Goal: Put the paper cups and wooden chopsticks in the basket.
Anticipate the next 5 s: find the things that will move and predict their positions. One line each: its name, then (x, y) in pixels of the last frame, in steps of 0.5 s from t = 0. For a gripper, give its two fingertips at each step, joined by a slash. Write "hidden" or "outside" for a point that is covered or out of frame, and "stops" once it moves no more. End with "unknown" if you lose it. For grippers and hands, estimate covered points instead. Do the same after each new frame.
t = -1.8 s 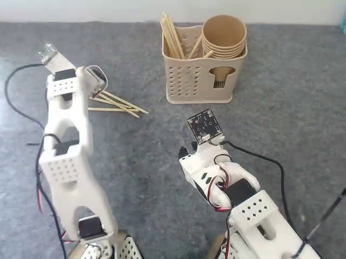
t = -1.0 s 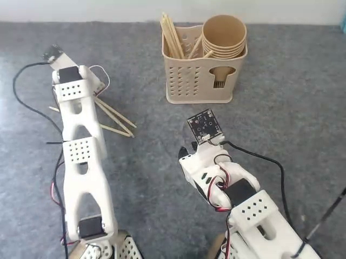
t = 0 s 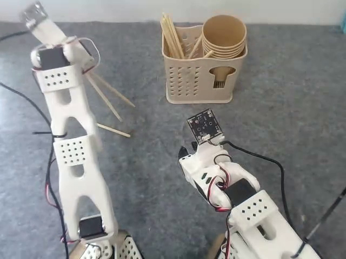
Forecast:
wooden chopstick: (96, 88) (107, 102) (115, 113) stops
wooden chopstick: (101, 80) (104, 71) (115, 58) (152, 29) (175, 27) (175, 40) (176, 52) (176, 60) stops
wooden chopstick: (93, 74) (99, 65) (112, 51) (151, 24) (174, 23) (175, 35) (177, 48) (177, 55) stops
left gripper: (73, 63)/(77, 59) (83, 42)/(88, 38) (98, 20)/(104, 17) (136, 0)/(143, 0) (162, 0)/(169, 0) (152, 0)/(165, 0) (141, 0)/(160, 0) (89, 16)/(116, 10) (50, 89)/(72, 77) (52, 118)/(66, 104) (52, 120)/(62, 107)
right gripper: (182, 147)/(194, 142) (182, 147)/(194, 142) (182, 147)/(194, 142) (182, 147)/(194, 142) (182, 147)/(194, 142) (183, 146)/(194, 141) (183, 146)/(195, 141) (184, 146)/(195, 141) (184, 146)/(195, 141) (170, 158)/(182, 152) (169, 168)/(180, 162)

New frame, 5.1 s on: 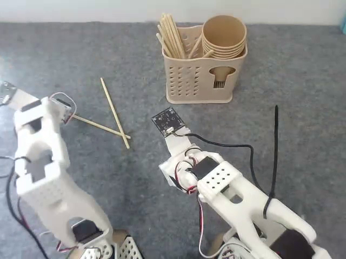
wooden chopstick: (90, 121) (84, 131) (72, 129) (34, 134) (11, 153) (5, 174) (2, 184) (2, 186) stops
wooden chopstick: (115, 113) (114, 114) (114, 114) (114, 114) (113, 114) (113, 114) (109, 112) (104, 109) (116, 96) (128, 82) (145, 68)
left gripper: (52, 120)/(61, 107) (53, 120)/(57, 115) (39, 111)/(42, 108) (12, 117)/(13, 114) outside outside outside outside outside outside outside
right gripper: (170, 169)/(181, 163) (171, 169)/(181, 163) (165, 160)/(176, 154) (147, 144)/(158, 139) (129, 132)/(140, 127) (115, 124)/(124, 120) (107, 119)/(115, 116) (105, 116)/(109, 114) (115, 99)/(119, 97) (124, 82)/(129, 79) (139, 64)/(144, 61)

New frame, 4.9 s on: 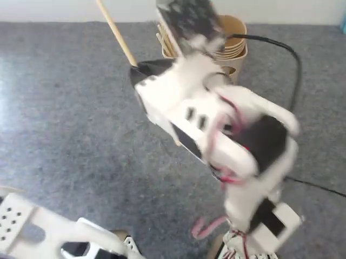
wooden chopstick: (2, 188) hidden hidden hidden hidden hidden hidden hidden (14, 148) (42, 110) (108, 53)
wooden chopstick: (138, 71) (174, 55) (192, 55) (196, 52) (195, 40) (196, 33) (188, 62) (193, 144) (201, 192) (204, 210) (204, 210)
left gripper: outside (0, 132)/(0, 129) (0, 115)/(0, 114) (0, 115)/(0, 114) (0, 115)/(0, 114) (0, 115)/(0, 114) (0, 115)/(0, 114) (0, 116)/(0, 114) (0, 116)/(0, 114) (15, 65)/(18, 62) (88, 8)/(94, 7)
right gripper: (131, 68)/(137, 65) (168, 49)/(173, 46) (184, 36)/(190, 33) (191, 28)/(197, 27) (192, 12)/(198, 11) (195, 2)/(201, 1) (183, 14)/(189, 12) (179, 20)/(189, 18) (181, 43)/(190, 43) (200, 84)/(209, 85) (223, 125)/(233, 127)

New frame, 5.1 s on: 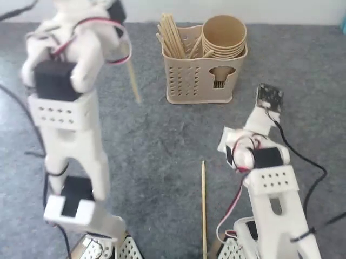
wooden chopstick: (124, 43) (171, 13) (180, 8) (182, 8) (179, 35) (177, 56) stops
wooden chopstick: (204, 210) (204, 210) (204, 210) (204, 210) (204, 210) (204, 210) (204, 210) (205, 202) (208, 172) (210, 141) (211, 102)
left gripper: (109, 0)/(115, 0) (159, 0)/(165, 0) (173, 0)/(178, 0) (175, 0)/(183, 0) (150, 0)/(166, 0) (113, 0)/(138, 0) (51, 5)/(78, 4) (67, 31)/(90, 27) (71, 56)/(94, 53) (75, 82)/(98, 78) (78, 103)/(99, 99)
right gripper: (227, 132)/(237, 134) (230, 132)/(241, 136) (231, 132)/(242, 135) (231, 132)/(242, 135) (220, 146)/(231, 148) (209, 161)/(220, 161) (199, 175)/(208, 174) (203, 164)/(207, 164) (208, 134)/(213, 134) (213, 103)/(219, 104) (216, 66)/(223, 67)

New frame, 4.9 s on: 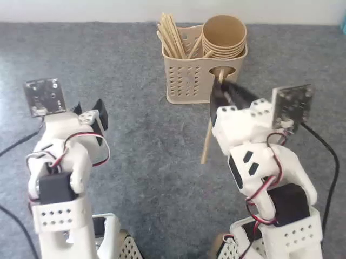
wooden chopstick: (212, 117) (205, 44) (197, 8) (192, 49) (178, 57) stops
left gripper: (79, 102)/(101, 98) (76, 109)/(95, 104) (76, 107)/(95, 101) (76, 106)/(95, 100) (76, 107)/(94, 103) (71, 111)/(91, 105) (79, 120)/(97, 114) (90, 139)/(100, 136) (98, 153)/(103, 152) (101, 160)/(105, 159) (103, 165)/(107, 164)
right gripper: (217, 79)/(224, 80) (213, 12)/(221, 12) (204, 0)/(211, 0) (200, 0)/(214, 0) (209, 0)/(218, 0) (276, 92)/(288, 92) (267, 141)/(277, 140) (255, 164)/(262, 164) (248, 178)/(252, 178) stops

